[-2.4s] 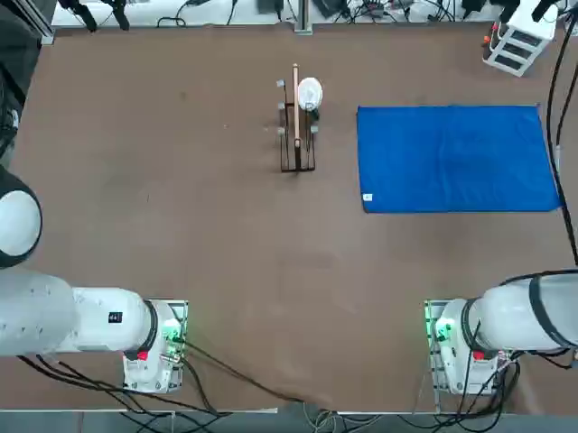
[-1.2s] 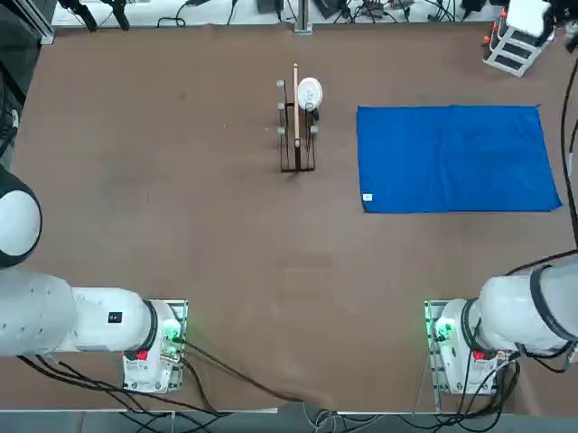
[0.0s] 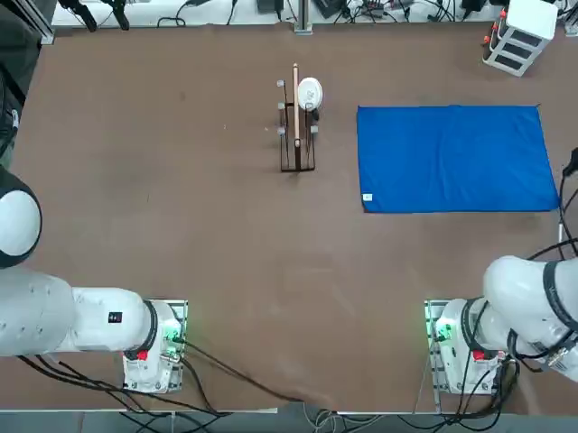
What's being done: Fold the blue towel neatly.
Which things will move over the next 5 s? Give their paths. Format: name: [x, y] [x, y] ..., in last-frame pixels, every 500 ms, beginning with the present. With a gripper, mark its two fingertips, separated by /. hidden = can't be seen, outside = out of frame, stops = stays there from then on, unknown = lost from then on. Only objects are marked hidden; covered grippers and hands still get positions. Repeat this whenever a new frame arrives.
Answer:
right gripper: [564, 175]/[576, 192] [557, 189]/[576, 207] [558, 197]/[576, 213] [554, 198]/[573, 214] [551, 198]/[570, 215] [548, 200]/[567, 216] [547, 201]/[565, 217] [550, 204]/[562, 215] [553, 206]/[558, 211] [553, 201]/[556, 205] [550, 184]/[553, 188]

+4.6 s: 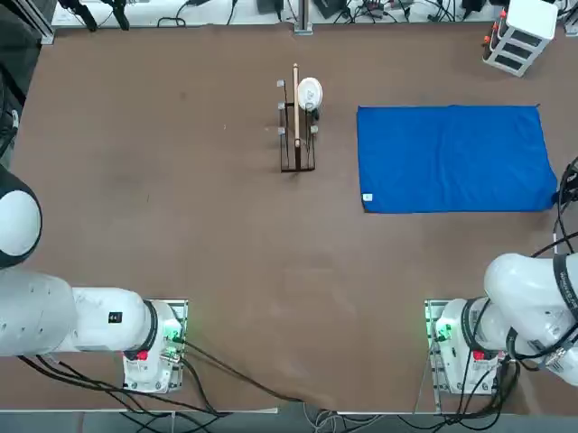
blue towel: [455, 160] [453, 159] [450, 159] [442, 159] [433, 159] [425, 158] [419, 159] [414, 159] [410, 160] stops
right gripper: [553, 199]/[555, 203] [550, 180]/[552, 183] [538, 160]/[541, 164] [510, 145]/[514, 149] [477, 142]/[482, 145] [453, 150]/[458, 152] [427, 163]/[432, 164] [408, 170]/[412, 171] [391, 176]/[396, 177] [380, 183]/[385, 184] [371, 187]/[376, 188]

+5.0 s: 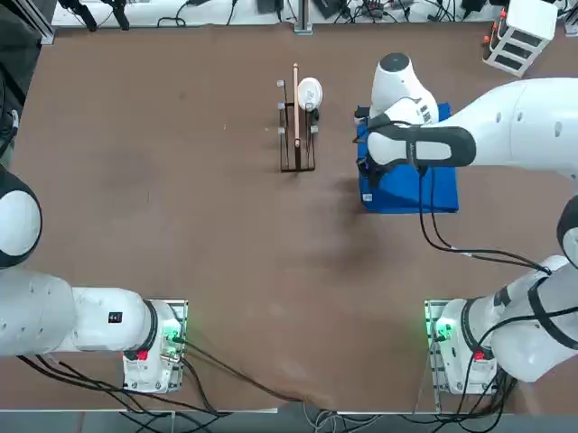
right gripper: [371, 187]/[376, 188] [365, 197]/[369, 198] [359, 202]/[364, 202] [352, 198]/[364, 196] [350, 180]/[372, 178] [364, 156]/[383, 156] [379, 132]/[395, 135] [386, 120]/[399, 125] stops

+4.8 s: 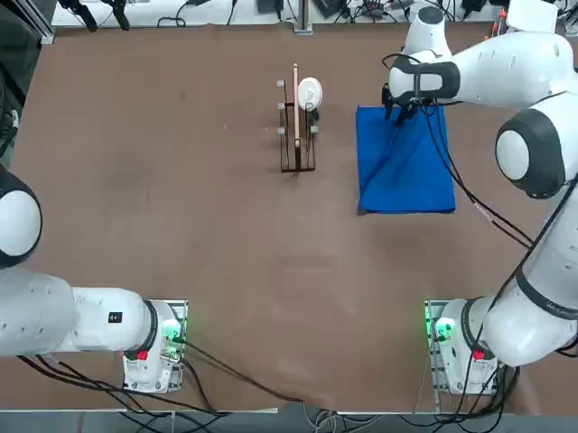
right gripper: [387, 119]/[399, 125] [385, 123]/[396, 129] [385, 124]/[396, 131] [385, 123]/[396, 130] [386, 123]/[397, 131] [388, 126]/[399, 133] [389, 128]/[400, 135] stops

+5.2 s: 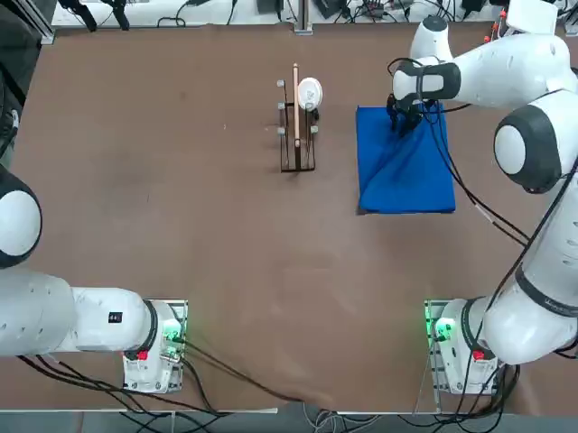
right gripper: [393, 130]/[400, 137] [395, 132]/[398, 134] [395, 130]/[398, 132] [393, 120]/[396, 122] [387, 108]/[390, 110] [376, 103]/[380, 105] [367, 104]/[370, 105] [364, 97]/[368, 98] [361, 97]/[365, 98] [358, 97]/[361, 97] [356, 97]/[360, 98]

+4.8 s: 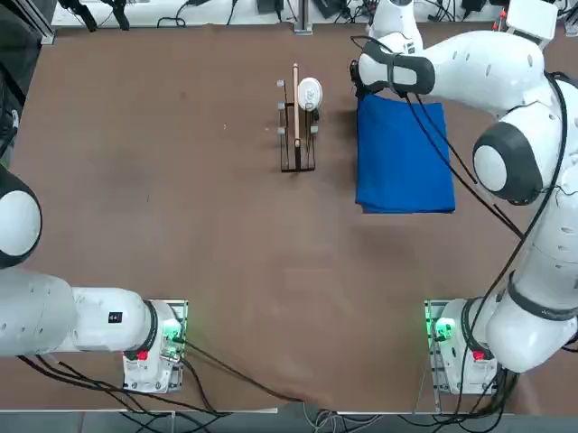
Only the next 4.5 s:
right gripper: [358, 97]/[361, 97] [355, 97]/[359, 98] [350, 96]/[358, 100] [346, 95]/[364, 104] [381, 60]/[404, 66] [428, 37]/[455, 39] [466, 23]/[496, 24] [489, 10]/[520, 11] [499, 15]/[532, 18] [501, 23]/[535, 25]

